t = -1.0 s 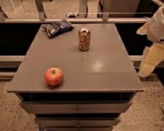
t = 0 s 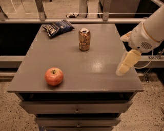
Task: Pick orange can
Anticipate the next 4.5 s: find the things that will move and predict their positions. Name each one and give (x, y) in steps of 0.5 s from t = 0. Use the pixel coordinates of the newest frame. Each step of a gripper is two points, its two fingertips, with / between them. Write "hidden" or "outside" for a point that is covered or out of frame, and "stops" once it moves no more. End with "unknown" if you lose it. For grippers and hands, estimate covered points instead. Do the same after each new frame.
orange can: (84, 39) (84, 39) (84, 39) (84, 39) (84, 39) (84, 39) (84, 39) (85, 39) (86, 39) (87, 33)
robot gripper: (118, 74)/(121, 39) (108, 69)/(113, 37) (97, 63)/(105, 35) (88, 58)/(99, 33) (83, 53)/(96, 32) (78, 50)/(93, 31) (75, 48)/(88, 33) (75, 45)/(84, 35) (78, 43)/(83, 37) (79, 38)/(83, 31)

